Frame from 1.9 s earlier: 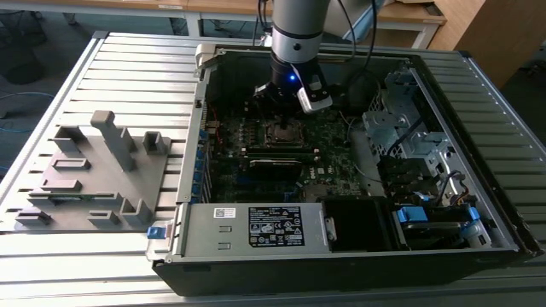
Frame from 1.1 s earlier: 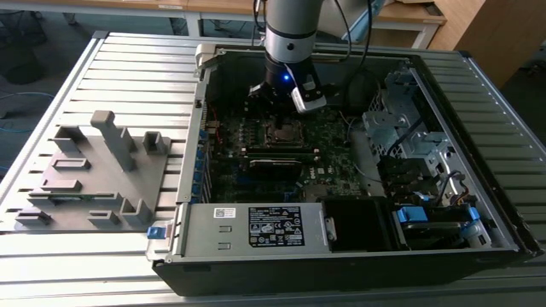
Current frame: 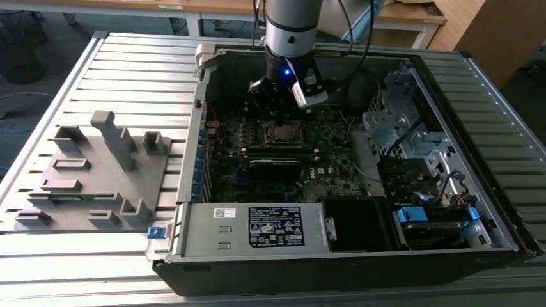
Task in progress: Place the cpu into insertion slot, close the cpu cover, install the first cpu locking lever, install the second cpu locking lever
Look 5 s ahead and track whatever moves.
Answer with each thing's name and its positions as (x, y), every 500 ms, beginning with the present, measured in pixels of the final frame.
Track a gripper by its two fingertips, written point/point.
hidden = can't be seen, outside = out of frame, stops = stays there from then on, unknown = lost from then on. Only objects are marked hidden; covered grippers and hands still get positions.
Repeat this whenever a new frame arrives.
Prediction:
gripper: (280, 124)/(280, 124) (279, 124)/(279, 124) (277, 124)/(276, 124) (275, 123)/(275, 123) (276, 121)/(276, 121) (276, 119)/(276, 119) (276, 118)/(276, 118) (274, 118)/(274, 118) (269, 118)/(269, 118) (264, 118)/(264, 118) (262, 118)/(262, 118)

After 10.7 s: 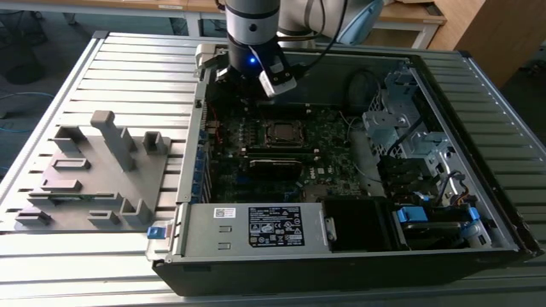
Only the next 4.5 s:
metal cpu locking lever: (260, 112) (260, 112) (260, 112) (260, 112) (260, 112) (261, 111) (263, 110) (268, 110) (275, 111) (280, 113)
gripper: (253, 111)/(253, 111) (251, 110)/(251, 110) (251, 107)/(251, 107) (251, 103)/(251, 103) (251, 102)/(250, 102) (251, 102)/(251, 102) (256, 102)/(256, 102) (262, 102)/(262, 102) (268, 102)/(268, 102) (271, 102)/(271, 102)

